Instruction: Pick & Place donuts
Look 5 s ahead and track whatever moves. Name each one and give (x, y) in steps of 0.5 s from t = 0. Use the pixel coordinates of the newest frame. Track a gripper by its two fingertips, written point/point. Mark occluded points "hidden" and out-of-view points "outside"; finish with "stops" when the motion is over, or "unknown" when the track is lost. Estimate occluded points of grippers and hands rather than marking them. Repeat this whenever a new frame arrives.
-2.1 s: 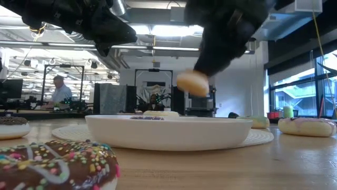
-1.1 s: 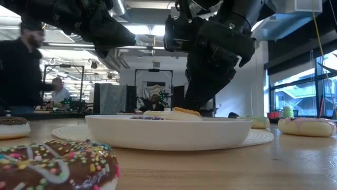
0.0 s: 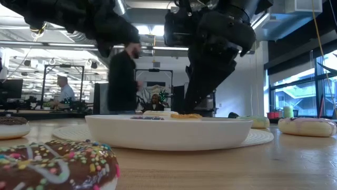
green-iced donut: (253, 122) (253, 122) (253, 122) (253, 122) (253, 122) (253, 121) (245, 114) (201, 82) (187, 99) (183, 105) (181, 108)
robot's left gripper: (139, 38)/(138, 33) (152, 38)/(151, 33) (135, 22)/(134, 17) (133, 21)/(131, 16) (132, 22)/(131, 17) stops
robot's right gripper: (184, 110)/(183, 111) (219, 87)/(216, 88) (246, 73)/(248, 75) (250, 100)/(257, 100) (255, 117)/(262, 117) (258, 122)/(262, 122) (250, 112)/(250, 112) (206, 81)/(206, 81) (191, 97)/(191, 97) (187, 107)/(188, 107) (186, 107)/(189, 108)

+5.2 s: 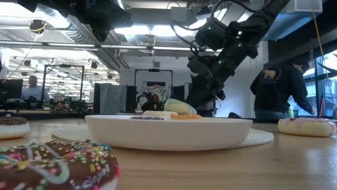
pink-iced donut: (307, 127) (307, 127) (307, 127) (307, 127) (307, 127) (286, 113) (228, 89) (163, 64) (143, 97) (138, 104) (136, 108)
robot's left gripper: (132, 24)/(130, 19) (132, 24)/(130, 19) (132, 24)/(130, 19) (132, 24)/(130, 19) (132, 24)/(130, 19) (132, 24)/(130, 19) (131, 21)/(130, 16) outside outside stops
robot's right gripper: (185, 105)/(189, 108) (190, 88)/(194, 93) (256, 72)/(256, 80) (299, 110)/(304, 111) (307, 127)/(312, 126) (292, 114)/(292, 114) (218, 55)/(218, 55) (169, 63)/(169, 63) (148, 93)/(149, 93) (144, 102)/(145, 103) (142, 112)/(143, 112)

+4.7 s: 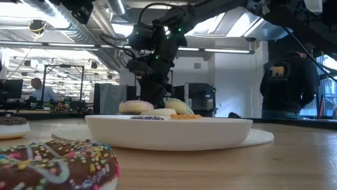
robot's left gripper: outside outside outside outside (96, 4)/outside outside outside outside outside (80, 55)/(63, 41) (40, 110)/(21, 104)
robot's right gripper: (142, 108)/(143, 108) (142, 110)/(143, 110) (140, 108)/(145, 110) (141, 77)/(146, 81) (167, 60)/(169, 64) (219, 47)/(214, 55) (221, 50)/(216, 56) stops

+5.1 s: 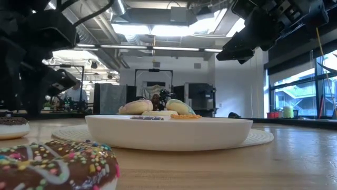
dark chocolate donut: (7, 128) (40, 99) (74, 71) (111, 56) (157, 94) (163, 108) (162, 111) (160, 115) (158, 119) (155, 122) (153, 124)
robot's left gripper: (37, 113)/(19, 108) (21, 129)/(6, 127) (22, 110)/(20, 109) (111, 65)/(111, 65) (162, 93)/(162, 93) (162, 112)/(161, 112) (160, 112)/(160, 112) (162, 117)/(161, 117) (161, 117)/(160, 118) (159, 120)/(155, 119) (161, 116)/(157, 115)

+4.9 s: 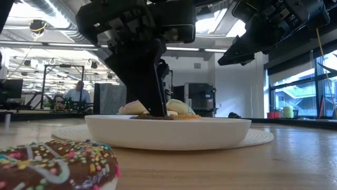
chocolate donut with rainbow sprinkles: (48, 173) (48, 173) (48, 173) (48, 173) (48, 173) (43, 170) (33, 160) (69, 76) (153, 76) (165, 96) (164, 105)
robot's left gripper: (162, 116)/(157, 115) (162, 95)/(158, 91) (149, 59)/(134, 36) (134, 75)/(94, 50) (110, 127)/(68, 128) (100, 159)/(55, 173) (82, 166)/(58, 172) (137, 38)/(135, 37) (170, 76)/(170, 76) (161, 99)/(161, 99) (163, 103)/(163, 103)

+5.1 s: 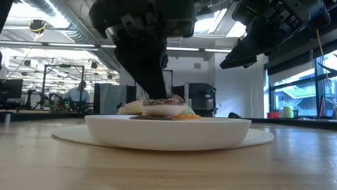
robot's left gripper: (163, 105)/(163, 105) (163, 106)/(162, 106) (163, 107)/(161, 106) (162, 103)/(160, 101) (159, 101)/(158, 97) (142, 67)/(135, 60) outside (83, 15)/(69, 3) (76, 16)/(63, 6) (89, 32)/(81, 24) (91, 24)/(85, 17)
robot's right gripper: (225, 60)/(220, 66) (225, 61)/(220, 66) (225, 61)/(220, 66) (225, 61)/(220, 66) (225, 61)/(220, 66) (225, 61)/(221, 67) (221, 54)/(217, 61) (237, 54)/(233, 61) (249, 43)/(246, 50) (255, 48)/(252, 54) (261, 52)/(258, 58)

